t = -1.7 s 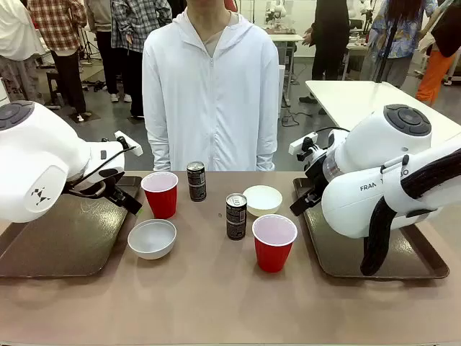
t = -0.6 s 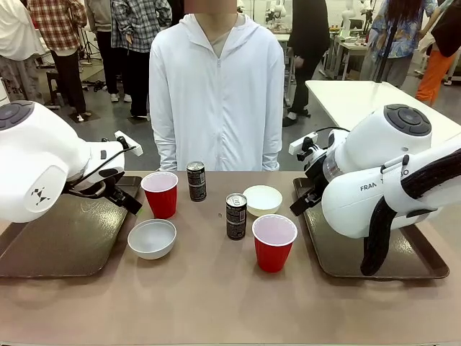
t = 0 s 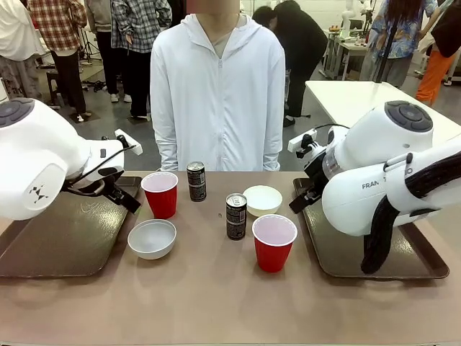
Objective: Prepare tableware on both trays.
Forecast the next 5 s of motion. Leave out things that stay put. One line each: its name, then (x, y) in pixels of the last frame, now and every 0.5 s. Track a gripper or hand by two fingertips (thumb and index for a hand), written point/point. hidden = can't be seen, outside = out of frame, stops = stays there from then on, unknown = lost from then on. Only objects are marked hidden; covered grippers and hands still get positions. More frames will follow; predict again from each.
hand on the right: outside outside outside outside outside outside outside outside (257, 173)/(260, 182) (229, 169)/(225, 180) (201, 166)/(191, 177)
robot's left gripper: (138, 212)/(114, 196) (128, 198)/(106, 176) (101, 209)/(79, 186) (105, 204)/(81, 189) (81, 167)/(59, 170) (30, 155)/(17, 171) (17, 158)/(7, 179) (19, 150)/(5, 172) (15, 150)/outside stops
robot's right gripper: (317, 194)/(293, 210) (344, 180)/(316, 201) (367, 201)/(338, 224) (362, 198)/(334, 215) (391, 186)/(369, 180) (443, 207)/(438, 188) outside outside stops

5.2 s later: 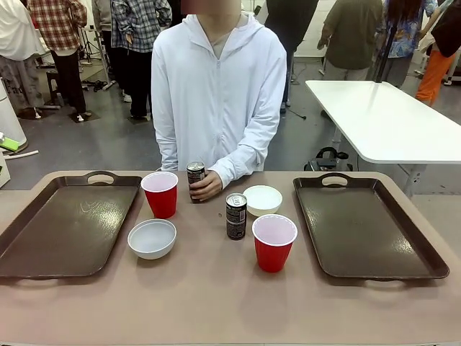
black soda can: (197, 181) (204, 156) (213, 74) (222, 83) (274, 120) (356, 162) (361, 180) stops
white plastic bowl: (152, 239) (152, 239) (152, 239) (152, 239) (152, 239) (152, 239) (152, 239) (152, 239) (152, 240) (152, 244) (143, 234)
hand on the right: (200, 172)/(190, 186) (209, 149)/(197, 161) (224, 71)/(202, 80) (233, 80)/(213, 88) (279, 114)/(276, 118) (344, 160)/(369, 156) (352, 182)/(375, 173) outside outside outside outside
robot's left gripper: (16, 150)/(1, 172) (16, 150)/(1, 172) (16, 151)/(1, 172) (47, 158)/(14, 164) (120, 196)/(85, 193) (144, 221)/(111, 218) (148, 234)/(115, 231) (142, 246)/(121, 243) (135, 244)/(128, 244) (133, 244)/(131, 244) (125, 240)/(123, 240)

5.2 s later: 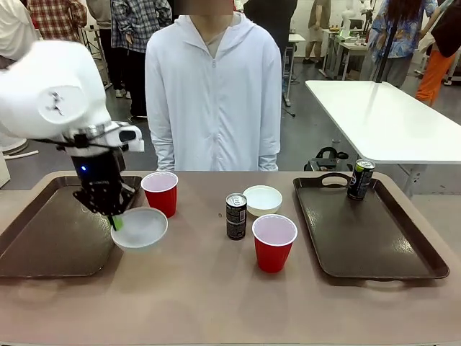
red plastic cup: (161, 195) (161, 195) (161, 195) (159, 193) (150, 183) (122, 183) (89, 186) (70, 188) stops
white plastic bowl: (139, 229) (110, 210) (81, 192) (58, 180) (53, 196) (40, 213) (24, 230) (28, 235) (61, 222) (71, 224) (74, 225)
hand on the left: outside outside outside (179, 177)/(140, 198) (168, 177)/(133, 190) (142, 173)/(113, 180) (112, 169)/(89, 169) (94, 166)/(74, 163) outside outside outside
robot's left gripper: (118, 229)/(116, 229) (94, 206)/(93, 206) (48, 183)/(46, 183) (36, 179)/(35, 180) (33, 197)/(32, 197) (12, 217)/(10, 217) outside outside (40, 222)/(38, 222) (54, 225)/(53, 226) (66, 226)/(43, 228)

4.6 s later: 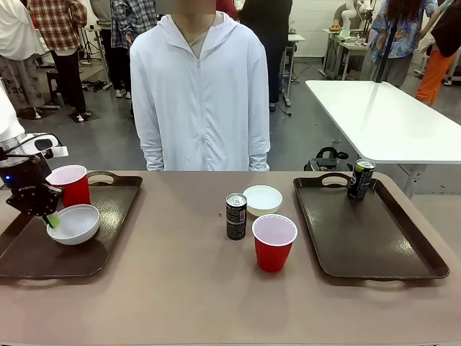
red plastic cup: (274, 242) (274, 242) (274, 242) (274, 242) (274, 242) (274, 242) (273, 234) (272, 224) (271, 215) (245, 161) (212, 97)
hand on the right: outside outside outside outside (240, 143)/(241, 149) (251, 165)/(260, 176) (253, 178)/(273, 190) (252, 186)/(283, 201) (251, 194)/(293, 211) (239, 150)/(256, 167) (224, 92)/(208, 109)
robot's left gripper: (54, 226)/(53, 226) (69, 224)/(41, 227) (66, 218)/(43, 219) (64, 203)/(30, 203) (59, 199)/(25, 196) (59, 200)/(25, 197) (62, 182)/(39, 194) (4, 124)/(2, 156) outside outside outside
robot's right gripper: outside outside outside outside outside outside outside outside outside/(436, 226) (432, 229)/(395, 227) (442, 229)/(406, 225)

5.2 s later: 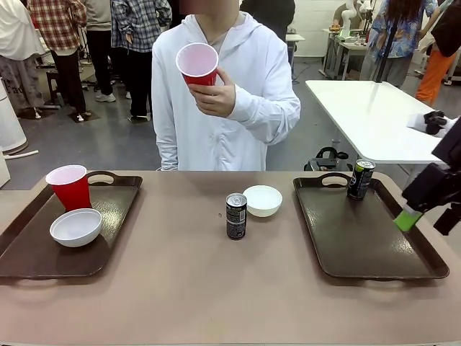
black soda can: (236, 216) (236, 216) (236, 216) (236, 216) (236, 216) (236, 216) (236, 216) (236, 216) (236, 216) (236, 216) (219, 163)
red plastic cup: (200, 71) (267, 128) (321, 176) (342, 195) stops
hand on the left: outside outside outside outside outside outside outside outside outside (243, 199)/(232, 220) (220, 152)/(217, 169)
hand on the right: (218, 69)/(189, 86) (281, 122)/(278, 133) (311, 171)/(336, 178) (322, 187)/(354, 186) outside outside outside outside outside outside outside
robot's right gripper: (440, 232)/(403, 227) (386, 208)/(345, 208) (415, 238)/(374, 246) (430, 249)/(390, 257) (376, 212)/(335, 214) (338, 180)/(299, 178) (342, 185)/(303, 183) (328, 203)/(292, 202) (309, 201)/(277, 204) (330, 201)/(300, 212) (351, 209)/(318, 221)

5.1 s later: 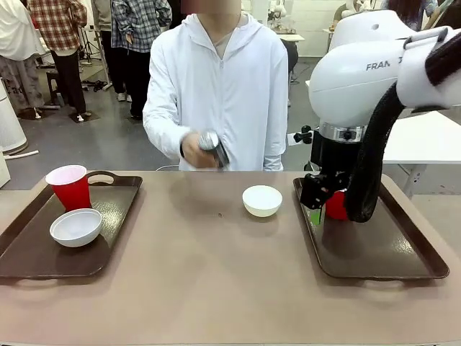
black soda can: (215, 150) (190, 71) (148, 116) (109, 179) (110, 185) stops
hand on the left: (214, 140)/(213, 156) (196, 66)/(199, 75) (156, 107)/(142, 121) (118, 174)/(96, 179) (125, 182)/(99, 189) outside outside outside outside outside outside
robot's right gripper: (348, 210)/(315, 222) (330, 195)/(293, 196) (298, 169)/(266, 164) (294, 164)/(262, 161) (292, 166)/(262, 163) (292, 179)/(263, 178) (291, 188)/(263, 187) (288, 198)/(269, 198) (285, 199)/(273, 199) (277, 196)/(276, 196) (277, 195)/(276, 195)

